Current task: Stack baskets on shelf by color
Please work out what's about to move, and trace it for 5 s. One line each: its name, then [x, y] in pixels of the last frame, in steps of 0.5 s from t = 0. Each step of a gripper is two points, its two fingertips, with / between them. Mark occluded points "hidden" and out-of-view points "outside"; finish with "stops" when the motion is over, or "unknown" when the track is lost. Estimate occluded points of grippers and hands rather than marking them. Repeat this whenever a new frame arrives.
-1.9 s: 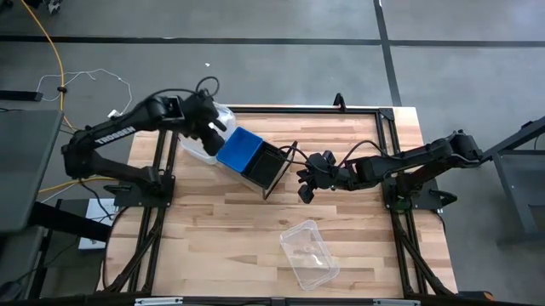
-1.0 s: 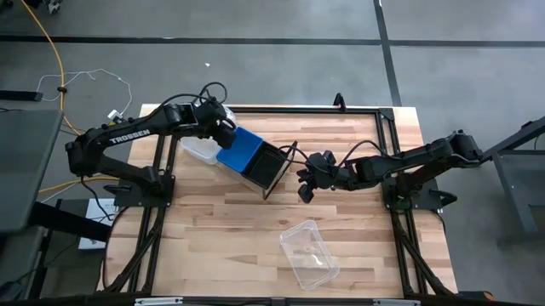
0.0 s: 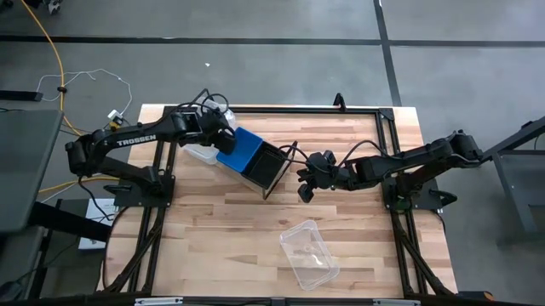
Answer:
clear plastic container: [209, 133] [209, 132] [209, 131] [209, 130] [208, 127] [208, 118] [206, 110] [199, 126] [202, 127] stops
robot's left gripper: [217, 135]/[223, 138] [217, 130]/[224, 133] [218, 129]/[225, 132] [220, 128]/[227, 131] [222, 127]/[222, 127] [225, 117]/[225, 117] [218, 112]/[218, 112] [215, 128]/[215, 128] [221, 134]/[221, 134] [223, 127]/[224, 128] [227, 123]/[229, 125]

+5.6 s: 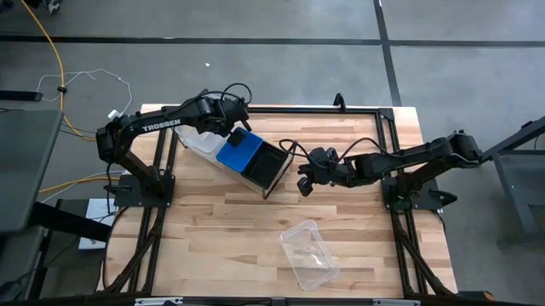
robot's left gripper: [221, 123]/[224, 125] [219, 122]/[226, 128] [217, 118]/[226, 126] [223, 109]/[231, 115] [228, 134]/[228, 134] [220, 134]/[220, 134] [220, 112]/[221, 112] [215, 111]/[223, 116] [211, 117]/[221, 123] [214, 122]/[217, 125] [213, 121]/[213, 121]

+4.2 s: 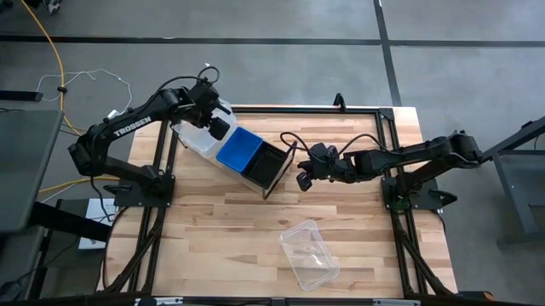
robot's left gripper: [211, 120]/[219, 126] [215, 122]/[215, 122] [212, 119]/[212, 119] [219, 125]/[219, 125] [222, 129]/[222, 129] [222, 128]/[222, 129] [221, 125]/[227, 129] [225, 119]/[231, 125] [224, 147]/[225, 154] [218, 145]/[219, 153] [209, 141]/[209, 151]
robot's right gripper: [299, 165]/[299, 165] [299, 165]/[299, 165] [299, 165]/[299, 165] [299, 165]/[299, 165] [299, 165]/[299, 165] [299, 165]/[299, 165] [299, 165]/[299, 165] [293, 174]/[293, 174] [311, 208]/[311, 208] [327, 248]/[331, 244] [321, 247]/[330, 243]

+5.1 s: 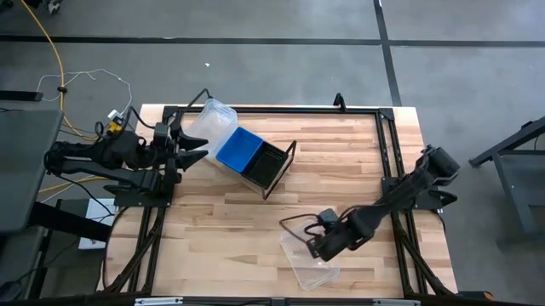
clear plastic container: [309, 254] [309, 254] [317, 253] [328, 230] [326, 188] [318, 158] [311, 128] [305, 115] [302, 113] [298, 113] [276, 113]
robot's left gripper: [209, 142]/[209, 151] [215, 144]/[216, 152] [233, 152]/[233, 160] [252, 158]/[253, 170] [272, 145]/[278, 156] [278, 131]/[287, 139] [279, 121]/[289, 124] [281, 114]/[291, 116] [281, 108]/[282, 108] [281, 107]/[281, 107] [264, 103]/[264, 103]
robot's right gripper: [320, 246]/[329, 241] [319, 252]/[328, 246] [332, 249]/[337, 246] [346, 230]/[346, 230] [341, 176]/[341, 176] [336, 136]/[336, 136] [333, 120]/[333, 120] [325, 118]/[325, 118] [324, 118]/[324, 118] [315, 118]/[324, 117] [315, 117]/[332, 111]

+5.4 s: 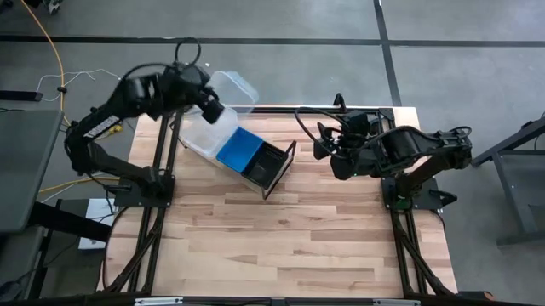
clear plastic container: [225, 104] [212, 111] [207, 114] [204, 116] [206, 120] [206, 120] stops
robot's left gripper: [214, 89]/[214, 89] [198, 98]/[198, 98] [192, 102]/[192, 102] [193, 105]/[193, 105] [197, 113]/[197, 113] [199, 106]/[199, 106] [194, 106]/[194, 106] [199, 106]/[200, 106] [201, 106]/[207, 110] [205, 95]/[212, 101] [215, 131]/[215, 142]
robot's right gripper: [318, 124]/[334, 118] [318, 128]/[334, 122] [313, 137]/[329, 129] stops

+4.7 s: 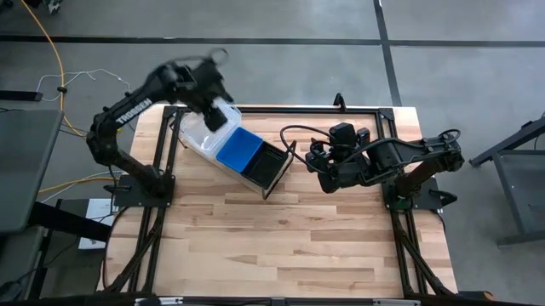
robot's left gripper: [210, 107]/[217, 115] [214, 139]/[212, 150] [205, 142]/[202, 152] [204, 145]/[201, 152] [204, 149]/[203, 150] [210, 144]/[210, 145] [212, 149]/[212, 149] [211, 142]/[211, 142] [214, 139]/[213, 143] [223, 130]/[223, 141] [217, 121]/[216, 130]
robot's right gripper: [312, 140]/[328, 133] [313, 139]/[330, 132] [314, 138]/[331, 131] [314, 138]/[331, 131] [314, 138]/[331, 131] [314, 138]/[331, 131] [314, 139]/[330, 132] [314, 140]/[330, 132] [314, 139]/[330, 132] [323, 170]/[335, 159] [306, 200]/[306, 199]

